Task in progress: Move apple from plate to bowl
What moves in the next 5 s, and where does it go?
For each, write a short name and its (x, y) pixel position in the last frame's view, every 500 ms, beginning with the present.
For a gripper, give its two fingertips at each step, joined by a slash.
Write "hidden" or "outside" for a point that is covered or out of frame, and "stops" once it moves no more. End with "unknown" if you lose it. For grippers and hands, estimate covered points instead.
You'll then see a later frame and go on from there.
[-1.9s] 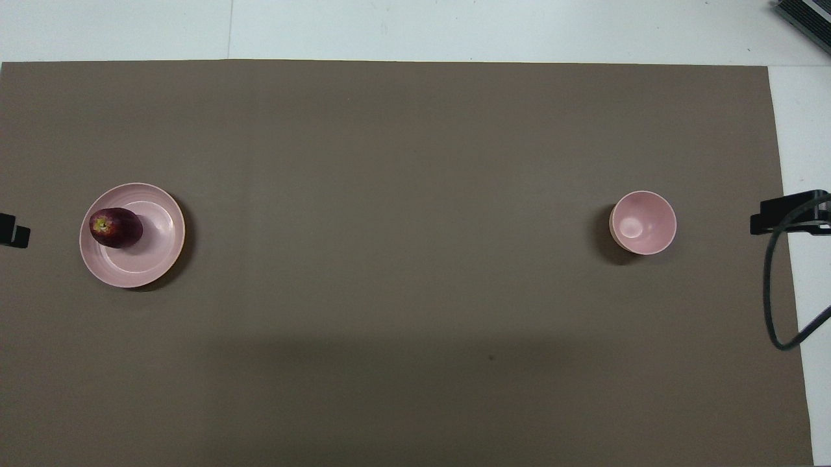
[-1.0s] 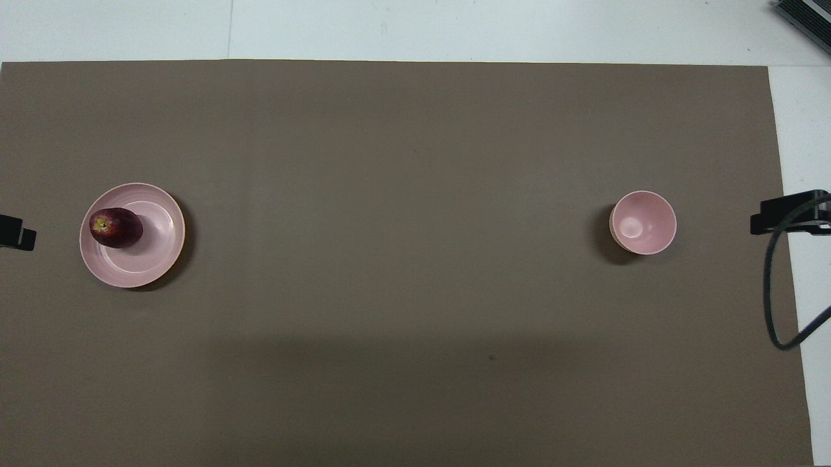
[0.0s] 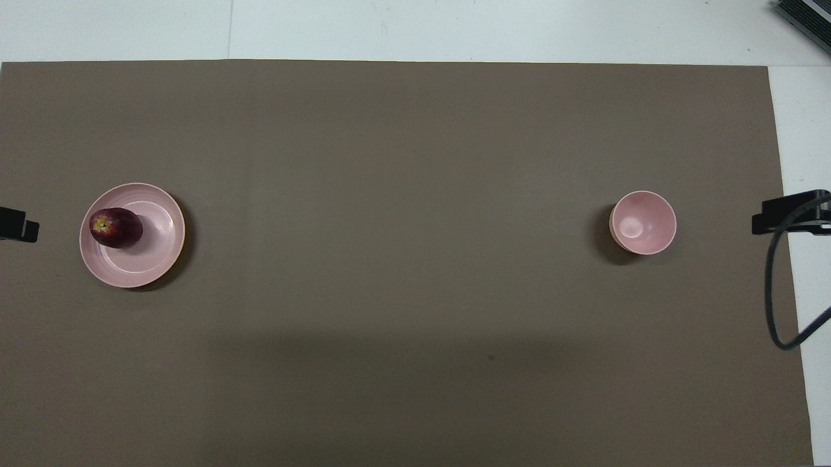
dark red apple: (116, 228) (116, 228) (116, 228) (116, 228) (116, 227) (114, 223) (110, 214) (170, 215) (319, 231) (426, 241) (474, 243)
robot's left gripper: (35, 221)/outside (73, 213)/(5, 208) (98, 218)/(40, 211) (121, 215)/(71, 209) (130, 223)/(82, 218) (123, 218)/(88, 214) (127, 211)/(89, 205) (244, 214)/(208, 212) (351, 227)/(317, 228) (447, 241)/(412, 244) (486, 233)/(452, 240)
robot's right gripper: outside/(768, 225) outside/(764, 225) outside/(760, 225) outside/(756, 226) outside/(756, 226) outside/(756, 226) outside/(752, 226) (797, 243)/(724, 234) (710, 245)/(650, 224) (642, 235)/(603, 192) (593, 232)/(570, 174)

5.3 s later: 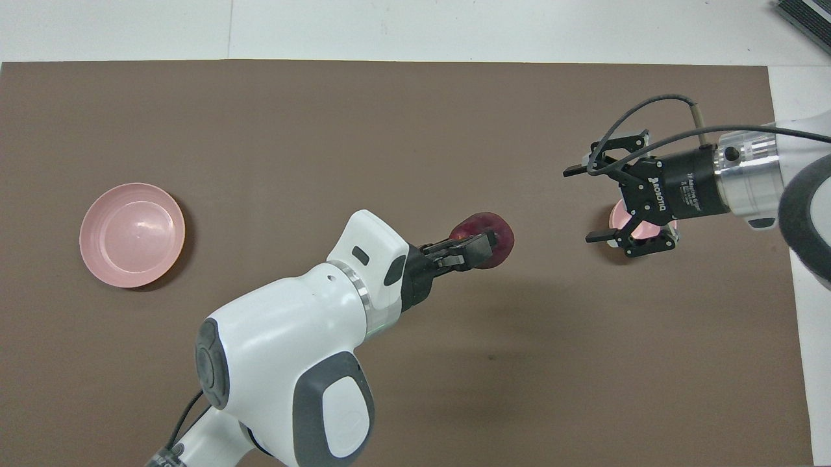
dark red apple: (482, 241) (498, 236) (509, 228) (512, 230) (514, 231) (514, 231) (514, 231) (523, 234) (573, 239) (623, 243) (653, 237)
robot's left gripper: (498, 236)/(463, 242) (517, 221)/(481, 230) (519, 221)/(483, 230) (522, 224)/(486, 233) (522, 224)/(486, 232) (522, 224)/(486, 233) (527, 224)/(477, 236) (494, 204)/(447, 220) (412, 184)/(364, 196) (321, 174)/(266, 176) (187, 161)/(120, 155)
robot's right gripper: (575, 237)/(558, 176) (542, 250)/(524, 189) (536, 252)/(518, 189) (528, 256)/(510, 193) (518, 256)/(501, 201) (518, 255)/(502, 204) (518, 255)/(502, 205) (527, 257)/(510, 208) (580, 261)/(553, 225) (639, 245)/(602, 225) (674, 231)/(636, 222)

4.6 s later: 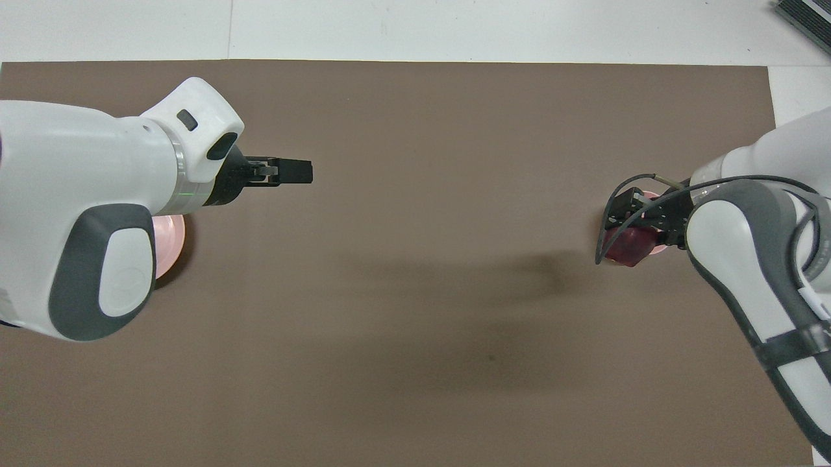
dark red apple: (631, 243) (657, 236) (653, 233) (649, 231) stops
robot's left gripper: (306, 171)/(250, 172) (164, 168)/(95, 161) (80, 208)/(1, 201) (35, 253)/outside (5, 263)/outside outside stops
robot's right gripper: (648, 241)/(610, 224) (675, 231)/(637, 222) (670, 226)/(634, 218) (668, 226)/(632, 217) (664, 228)/(628, 220) (663, 228)/(627, 220) (661, 226)/(626, 218) (669, 219)/(625, 209) (698, 198)/(649, 190) (770, 218)/(707, 210) (736, 233)/(669, 225)

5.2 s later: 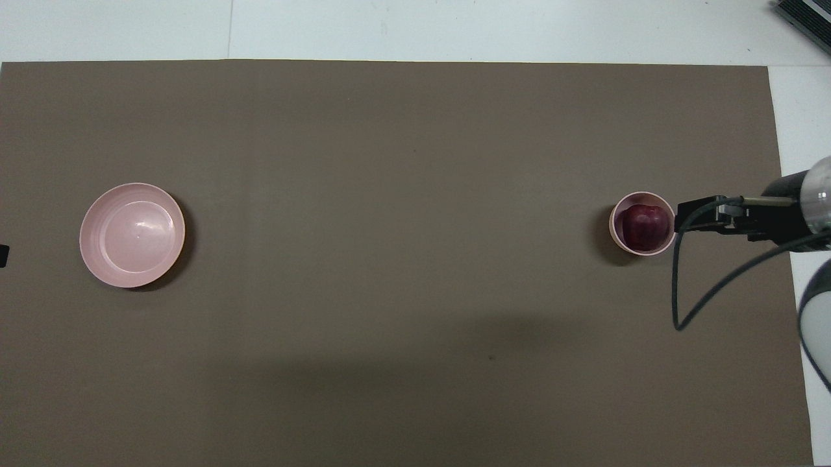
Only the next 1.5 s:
robot's right gripper: (757, 233)/(686, 225) outside/(774, 249) outside/(772, 247) outside/(779, 250)

